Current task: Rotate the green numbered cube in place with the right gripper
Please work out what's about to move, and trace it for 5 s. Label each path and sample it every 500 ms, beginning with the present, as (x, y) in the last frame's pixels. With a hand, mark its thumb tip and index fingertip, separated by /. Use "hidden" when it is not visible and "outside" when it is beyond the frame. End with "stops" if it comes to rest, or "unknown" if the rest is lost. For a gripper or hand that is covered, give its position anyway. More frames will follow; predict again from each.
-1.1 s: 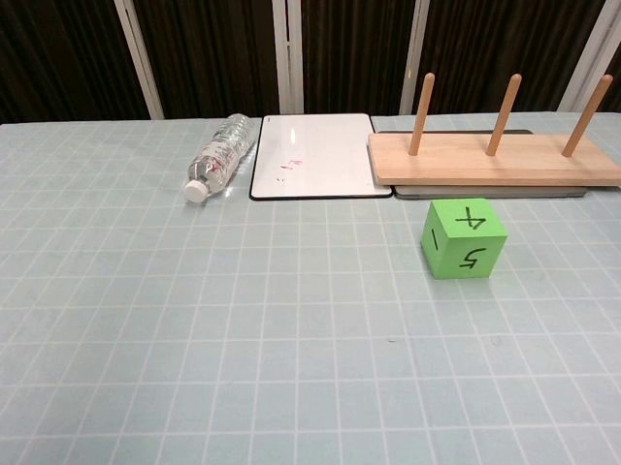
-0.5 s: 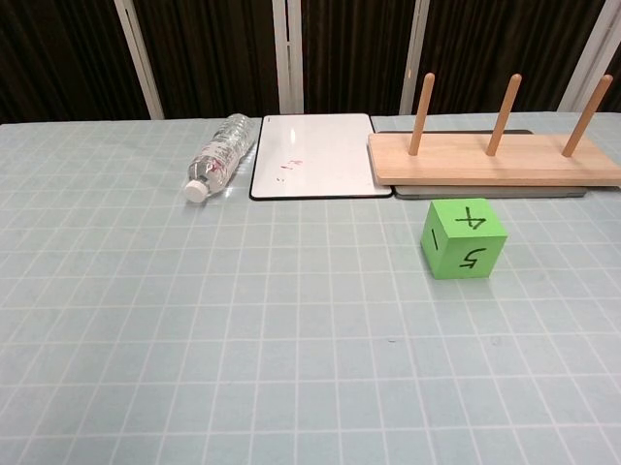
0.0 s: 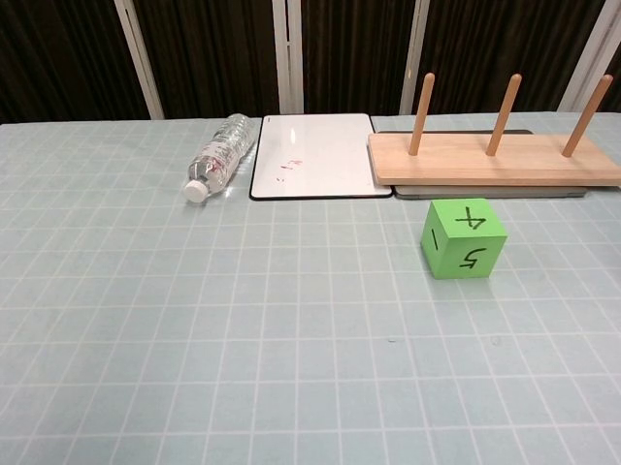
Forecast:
green numbered cube: (463, 238) (463, 238) (463, 238) (463, 238) (460, 237) (449, 235) (421, 244) (405, 249) (404, 257) (413, 266) (419, 271)
five-fingered robot hand: outside outside (611, 217)/(547, 204) (570, 224)/(511, 213) (545, 222)/(489, 210) (521, 219)/(469, 202) (473, 225)/(426, 204) (422, 230)/(378, 210) (415, 241)/(368, 225) (428, 255)/(376, 243) (440, 270)/(381, 260)

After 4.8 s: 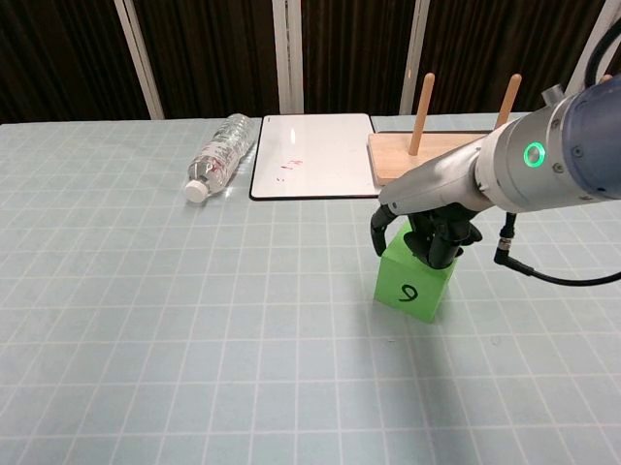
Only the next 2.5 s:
green numbered cube: (418, 270) (425, 272) (443, 271) (447, 276) stops
five-fingered robot hand: (438, 264)/(381, 255) (448, 275)/(387, 264) (468, 267)/(402, 258) (449, 254)/(375, 244) (475, 168)/(420, 147) (531, 49)/(512, 14)

